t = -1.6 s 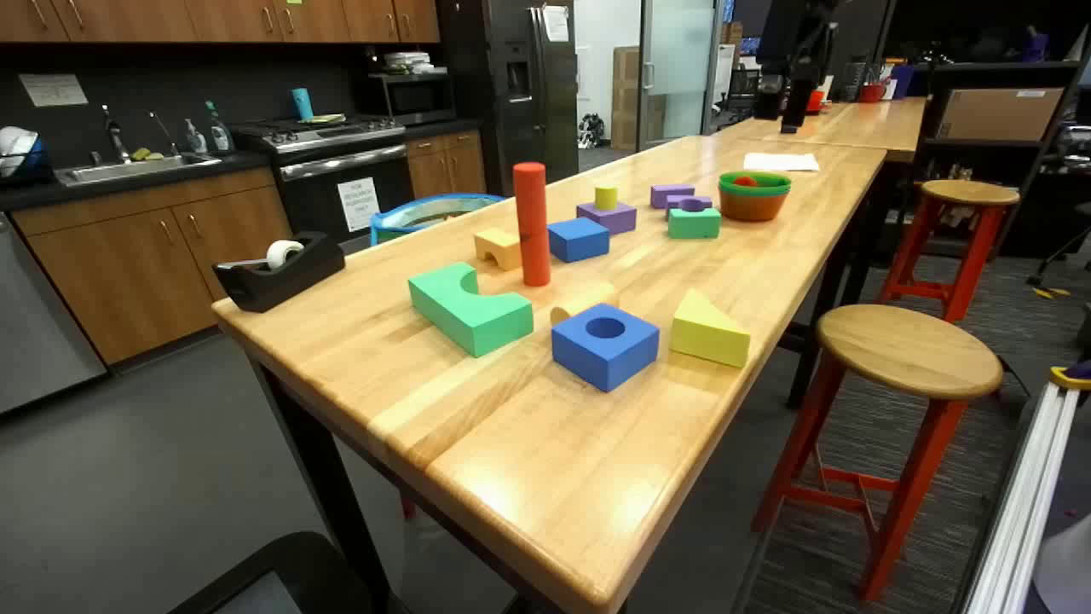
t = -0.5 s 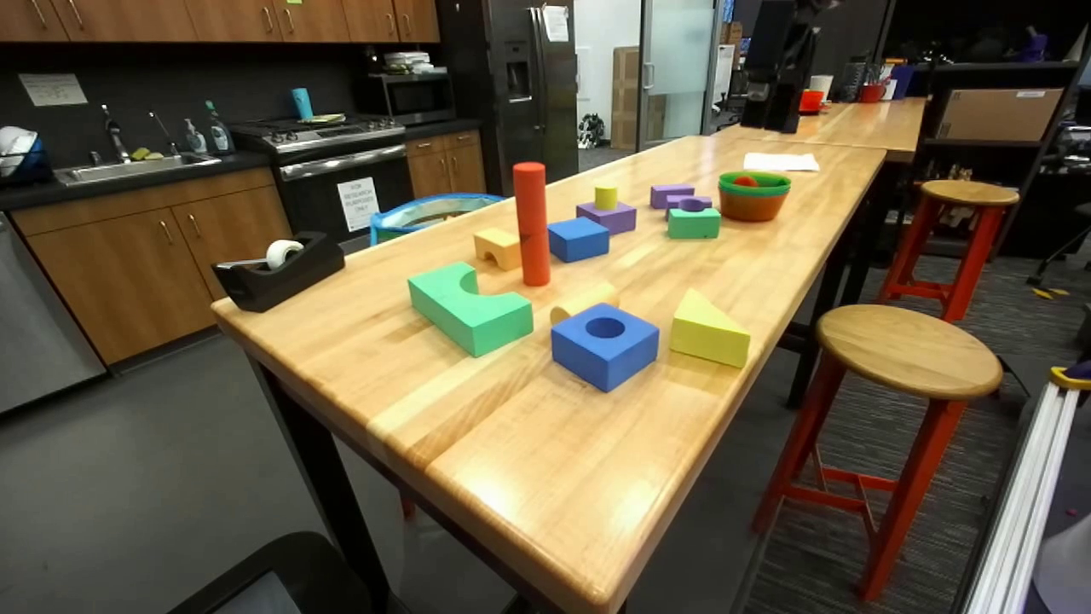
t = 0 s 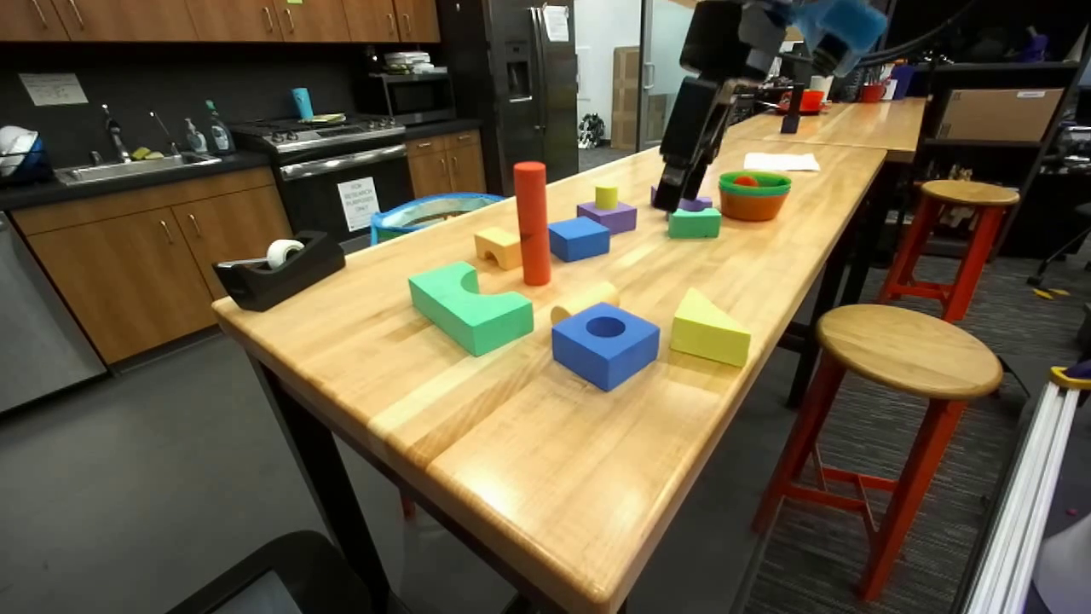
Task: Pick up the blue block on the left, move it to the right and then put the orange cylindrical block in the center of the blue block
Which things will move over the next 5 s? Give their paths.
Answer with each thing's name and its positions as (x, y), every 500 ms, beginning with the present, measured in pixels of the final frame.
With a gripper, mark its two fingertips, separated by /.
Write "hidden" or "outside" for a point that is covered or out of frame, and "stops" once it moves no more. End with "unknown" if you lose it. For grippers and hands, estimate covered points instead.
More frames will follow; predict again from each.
gripper: (683, 201)/(665, 212) (647, 243)/(632, 269) (629, 261)/(606, 295) (622, 264)/(588, 302) (639, 270)/(601, 305) (660, 281)/(624, 317) (662, 284)/(624, 319) (658, 294)/(618, 330) (645, 302)/(613, 332) (625, 313)/(613, 324) (637, 304)/(607, 331)

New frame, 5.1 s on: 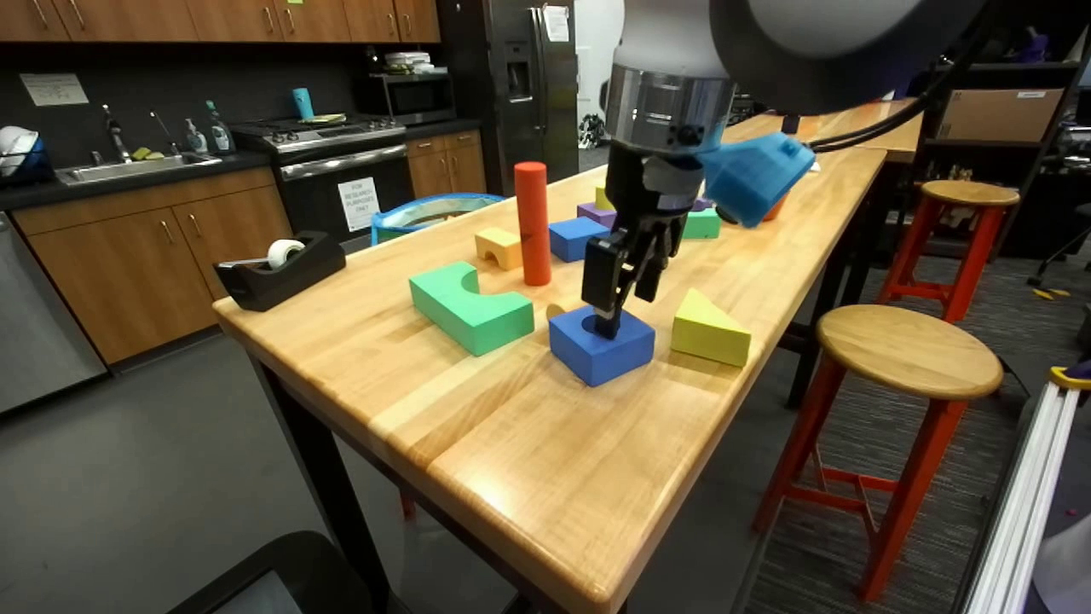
blue block with round hole: (602, 343) (602, 343) (602, 343) (602, 343) (602, 343) (600, 343) (598, 343) (598, 343) (600, 342) (606, 340) (611, 322)

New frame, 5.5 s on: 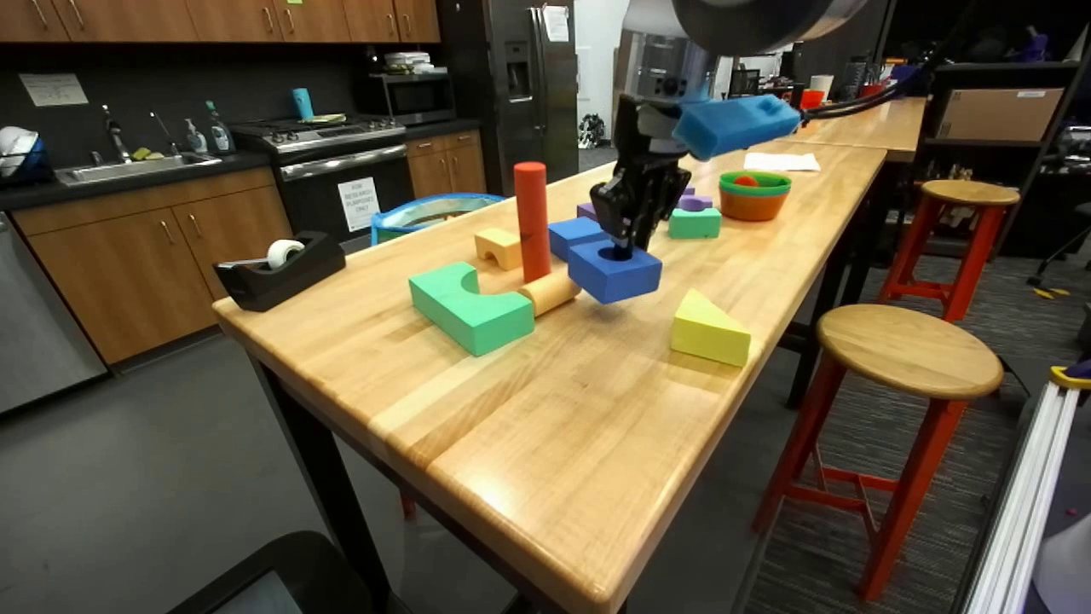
blue block with round hole: (614, 271) (649, 229) (675, 216) (696, 218) (692, 235) (682, 252) stops
pale orange cylinder: (549, 292) (551, 293) (568, 301) (592, 312) (619, 326) (638, 336) stops
gripper: (635, 257)/(622, 263) (669, 219)/(656, 222) (708, 205)/(695, 207) (723, 209)/(710, 211) (726, 217)/(699, 224) (721, 206)/(676, 221) (659, 192)/(621, 218) (595, 171)/(557, 203) (569, 155)/(525, 186) (563, 148)/(519, 176) (552, 162)/(507, 188)

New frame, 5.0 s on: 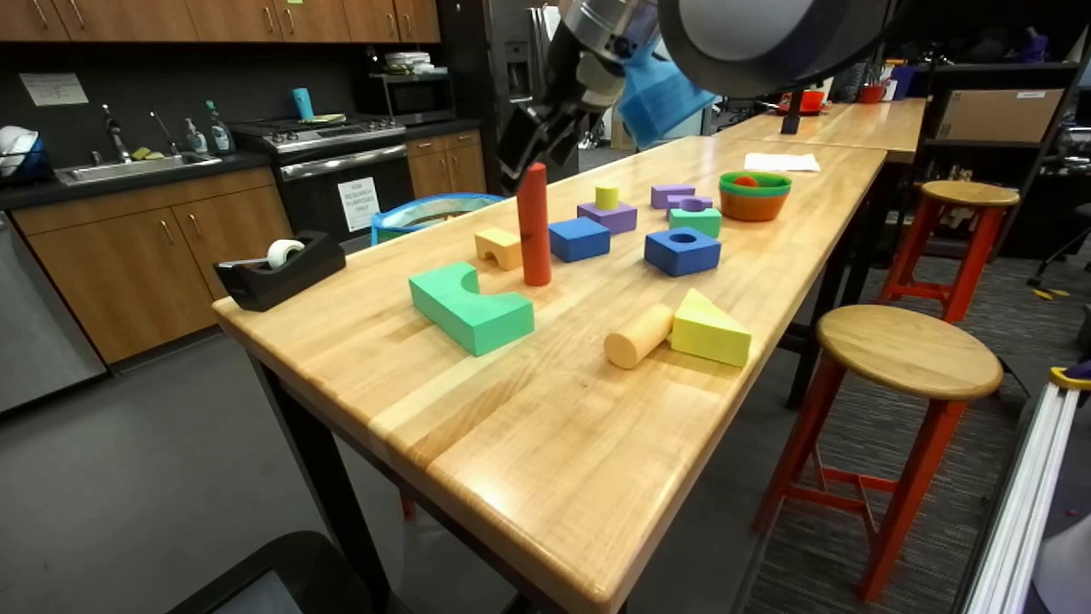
tall red-orange cylinder: (532, 223) (532, 223) (532, 223) (532, 223) (542, 211) (553, 199) (577, 184) (639, 164) (701, 144) (700, 158) (692, 174)
gripper: (552, 162)/(507, 188) (543, 167)/(498, 190) (544, 163)/(498, 185) (541, 172)/(506, 190) (534, 180)/(515, 189) (539, 172)/(518, 179) (594, 128)/(571, 132) (681, 74)/(659, 75) (719, 92)/(698, 93) (714, 111)/(693, 114) (702, 136)/(682, 141)

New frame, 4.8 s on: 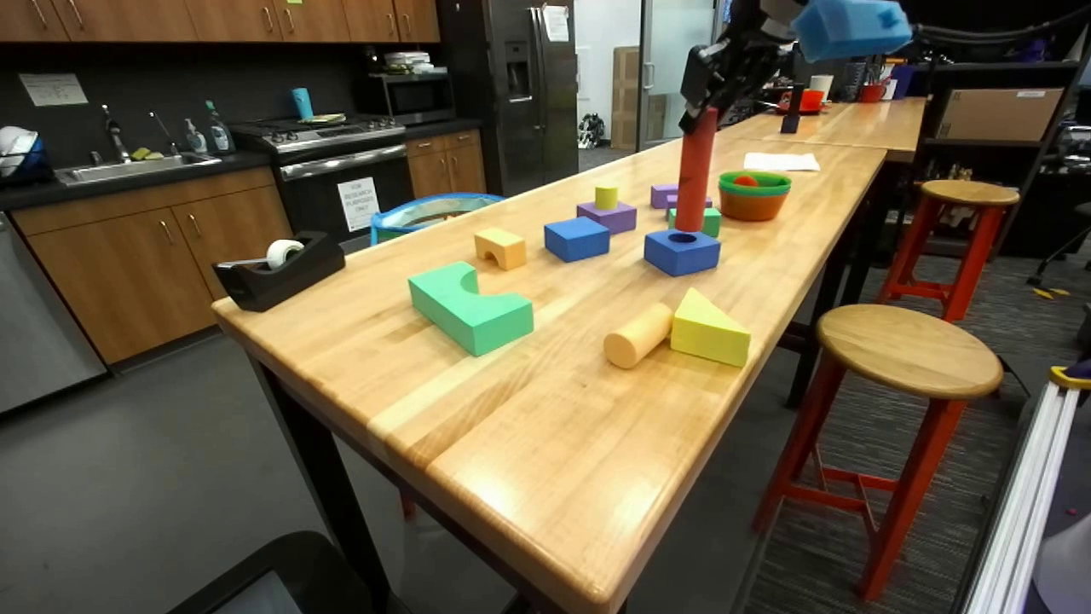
tall red-orange cylinder: (694, 169) (690, 181) (690, 181) (686, 182) (684, 182) (680, 186) stops
gripper: (705, 128)/(685, 132) (701, 141)/(681, 145) (698, 141)/(678, 145) (694, 141)/(675, 146) (691, 142)/(671, 147) (683, 146)/(663, 149) stops

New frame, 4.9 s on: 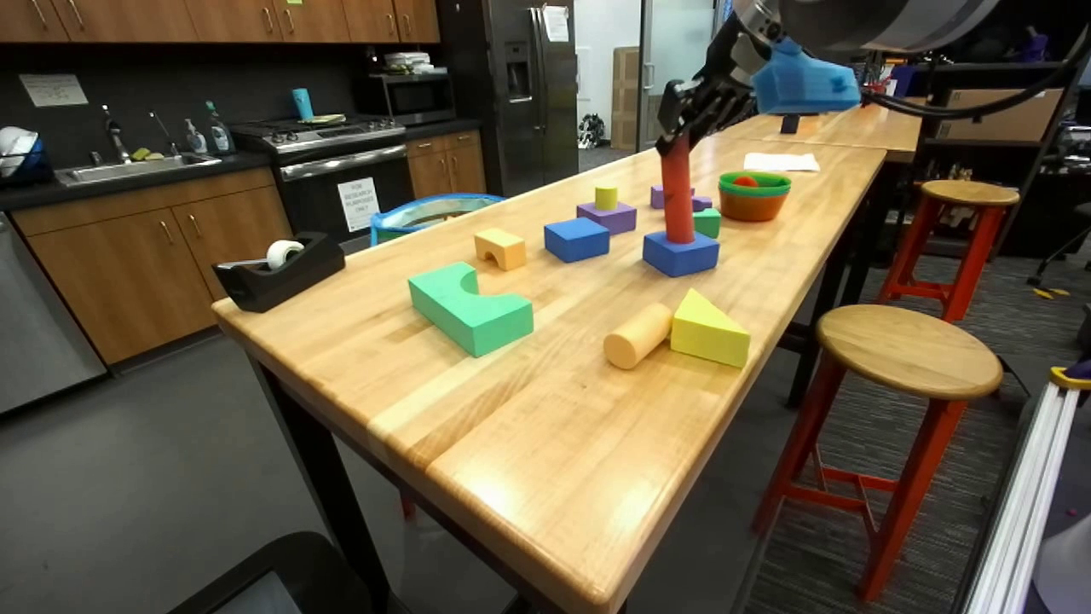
gripper: (679, 151)/(659, 153) (676, 153)/(656, 155) (674, 154)/(655, 156) (684, 172)/(655, 176) (696, 194)/(651, 203) (674, 182)/(632, 195) (662, 157)/(622, 172) (664, 88)/(623, 102) (639, 99)/(606, 120) (634, 148)/(611, 183) (653, 172)/(632, 212)

